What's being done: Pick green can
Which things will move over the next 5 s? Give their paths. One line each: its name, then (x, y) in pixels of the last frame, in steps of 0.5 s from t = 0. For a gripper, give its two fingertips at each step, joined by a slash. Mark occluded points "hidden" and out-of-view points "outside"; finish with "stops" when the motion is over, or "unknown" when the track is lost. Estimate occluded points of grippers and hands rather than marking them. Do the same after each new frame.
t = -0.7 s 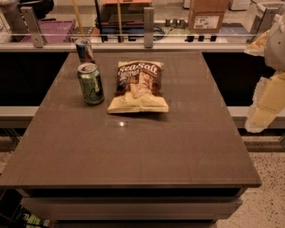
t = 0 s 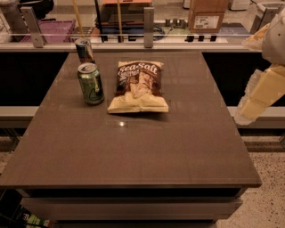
robot gripper with yellow fingers: (241, 120)/(243, 43) (218, 106)/(228, 37) (195, 92)/(212, 30) (181, 81)/(202, 25) (181, 80)/(204, 24) (162, 85)/(188, 33) (142, 90)/(172, 43) (126, 92)/(155, 45) (115, 94)/(144, 50) (106, 95)/(137, 55) (97, 96)/(129, 58)

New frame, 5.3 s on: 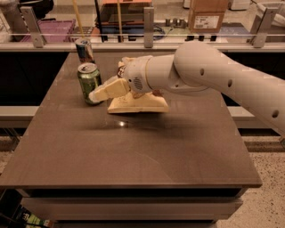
green soda can: (91, 84) (91, 84) (91, 84) (90, 85) (89, 86) (88, 85) (87, 85) (86, 82) (85, 73) (83, 58) (80, 39)
robot gripper with yellow fingers: (92, 97)/(123, 60) (84, 96)/(115, 59) (77, 95)/(106, 57) (75, 90)/(95, 63) (74, 85)/(85, 69) (73, 84)/(84, 69) (72, 83)/(83, 68) (71, 79)/(81, 65) (69, 70)/(80, 55) (67, 55)/(78, 39) (65, 37)/(75, 20)

